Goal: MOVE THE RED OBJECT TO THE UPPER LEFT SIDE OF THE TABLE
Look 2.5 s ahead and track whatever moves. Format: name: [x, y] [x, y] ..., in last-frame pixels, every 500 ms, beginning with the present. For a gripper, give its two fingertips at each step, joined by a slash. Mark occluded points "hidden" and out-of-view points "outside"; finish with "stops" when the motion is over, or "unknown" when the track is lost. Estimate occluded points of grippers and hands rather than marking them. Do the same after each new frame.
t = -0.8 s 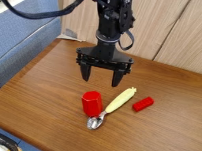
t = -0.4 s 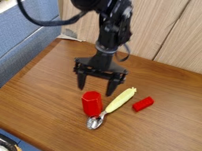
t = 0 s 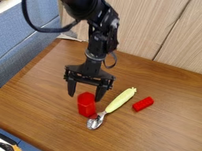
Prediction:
red hexagonal block: [86, 104] [84, 105] [83, 102] [82, 96] [81, 78] [80, 59]
black robot gripper: [71, 96]/[97, 102] [71, 106]/[95, 112] [70, 105]/[93, 109] [70, 100]/[91, 103] [71, 83]/[90, 83] [71, 66]/[90, 64]

